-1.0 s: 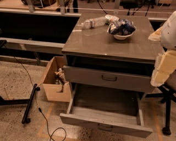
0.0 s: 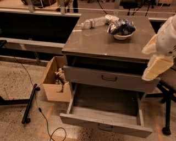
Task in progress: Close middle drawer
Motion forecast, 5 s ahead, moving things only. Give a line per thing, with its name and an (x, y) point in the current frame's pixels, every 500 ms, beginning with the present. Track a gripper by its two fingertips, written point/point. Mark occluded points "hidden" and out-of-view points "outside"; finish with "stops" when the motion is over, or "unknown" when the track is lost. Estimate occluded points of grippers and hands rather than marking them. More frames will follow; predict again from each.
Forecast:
robot gripper: (143, 52)/(145, 78) (127, 79)/(127, 88) (110, 97)/(111, 100) (108, 95)/(108, 97) (105, 102)/(105, 104) (100, 110)/(101, 113) (96, 117)/(96, 119) (93, 122)/(93, 125) (89, 126)/(89, 129) (82, 125)/(82, 128) (81, 123)/(81, 126)

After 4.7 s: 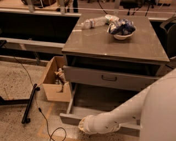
gray drawer with black handle: (106, 111) (106, 109) (106, 108) (106, 106) (106, 102) (107, 98) (107, 97) (107, 94) stops
robot gripper: (79, 125)/(79, 127) (81, 122)/(81, 125) (83, 120)/(83, 122) (86, 117)/(86, 119) (90, 112)/(90, 115) (93, 110)/(93, 112) (93, 106)/(93, 108) (94, 102)/(94, 104) (94, 99)/(94, 101) (93, 100)/(93, 102) (93, 107)/(93, 108)

